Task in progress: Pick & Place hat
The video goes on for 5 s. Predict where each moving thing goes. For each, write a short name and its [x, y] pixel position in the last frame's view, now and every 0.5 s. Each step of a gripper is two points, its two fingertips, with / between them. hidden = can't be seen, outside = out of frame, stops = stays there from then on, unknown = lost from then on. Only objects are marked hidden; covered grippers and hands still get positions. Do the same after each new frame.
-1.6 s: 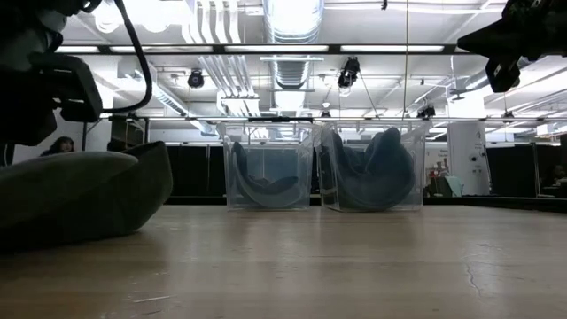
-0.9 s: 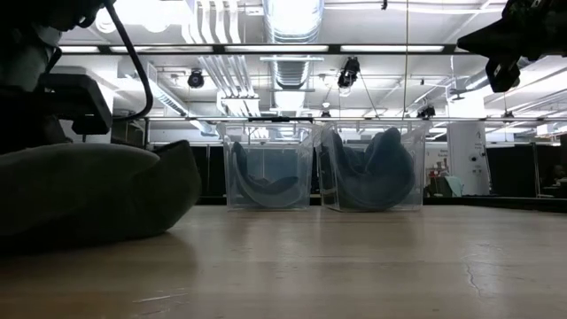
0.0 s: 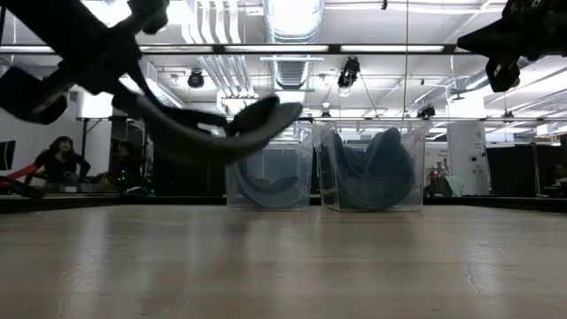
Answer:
dark grey cap: [217, 129] hidden hidden hidden hidden hidden [257, 11] [270, 62] [271, 115] [272, 136] [273, 148]
robot's left gripper: [153, 103]/[155, 102] [199, 29]/[200, 27] outside outside outside outside outside [231, 41]/[232, 40] [238, 97]/[239, 97] [242, 121]/[243, 121] [239, 124]/[245, 120]

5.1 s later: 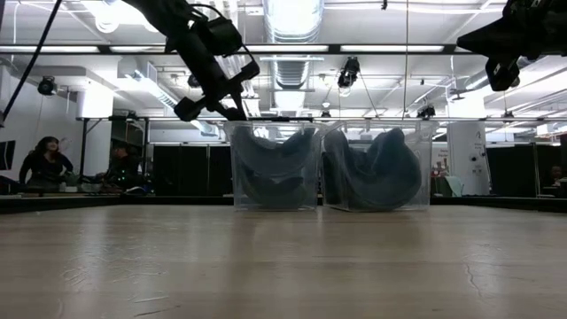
dark grey cap: [273, 149] [272, 156] [273, 164] [273, 169] stops
robot's left gripper: [239, 124]/[244, 121] [235, 127]/[243, 121] [237, 112]/[254, 97] [241, 110]/[257, 98] [246, 134]/[263, 123] [231, 37]/[241, 16] outside outside outside [115, 8]/outside [120, 39]/[93, 5]
robot's right gripper: [458, 43]/[458, 43] [458, 43]/[458, 43] [458, 43]/[458, 43] [458, 43]/[458, 43] [458, 43]/[458, 43] [458, 47]/[458, 47] [461, 63]/[461, 63] [458, 38]/[458, 38] [458, 38]/[458, 38] [469, 24]/[469, 24] [466, 22]/[466, 22]

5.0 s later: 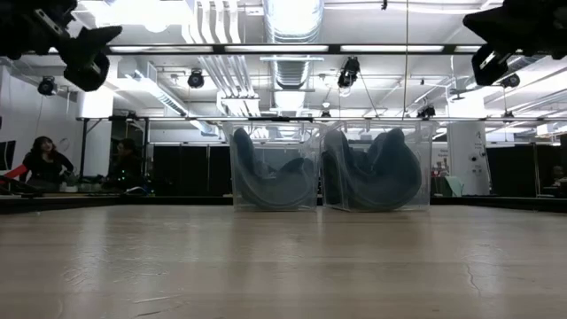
robot's left gripper: [120, 39]/[93, 5] [123, 81]/[100, 56] [121, 97]/[97, 77] [120, 100]/[97, 79] stops
robot's right gripper: [466, 22]/[466, 22] [442, 75]/[442, 75] [439, 81]/[439, 81] stops

